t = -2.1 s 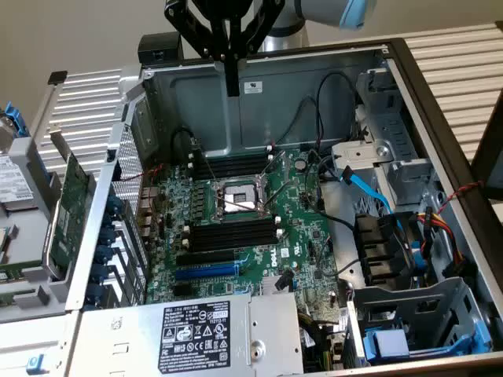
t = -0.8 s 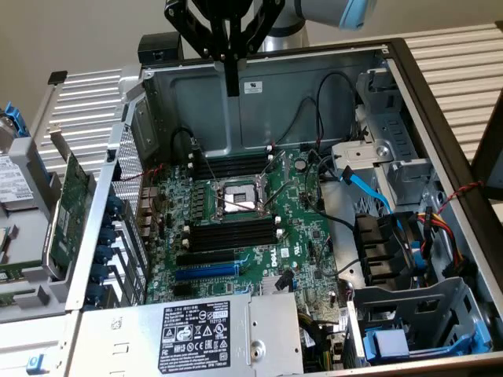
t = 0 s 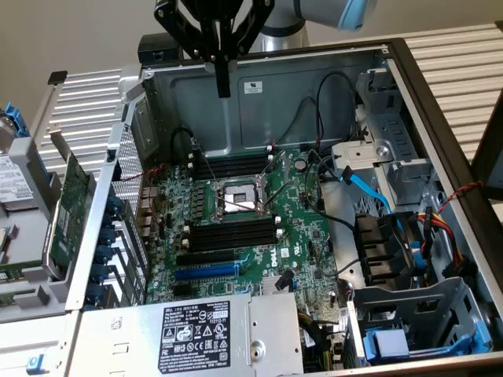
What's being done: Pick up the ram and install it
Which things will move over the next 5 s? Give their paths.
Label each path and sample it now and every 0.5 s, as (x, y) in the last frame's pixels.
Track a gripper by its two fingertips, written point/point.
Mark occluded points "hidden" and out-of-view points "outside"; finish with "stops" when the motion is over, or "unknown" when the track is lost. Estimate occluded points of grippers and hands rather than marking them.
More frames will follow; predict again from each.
black robot gripper: (222, 97)/(227, 96) (207, 98)/(213, 98) (190, 100)/(196, 99) (171, 102)/(178, 101) (151, 105)/(157, 104) (131, 107)/(137, 107) (110, 110)/(116, 109) (91, 113)/(96, 112) (72, 117)/(78, 116) (53, 120)/(59, 120) (35, 124)/(41, 123)

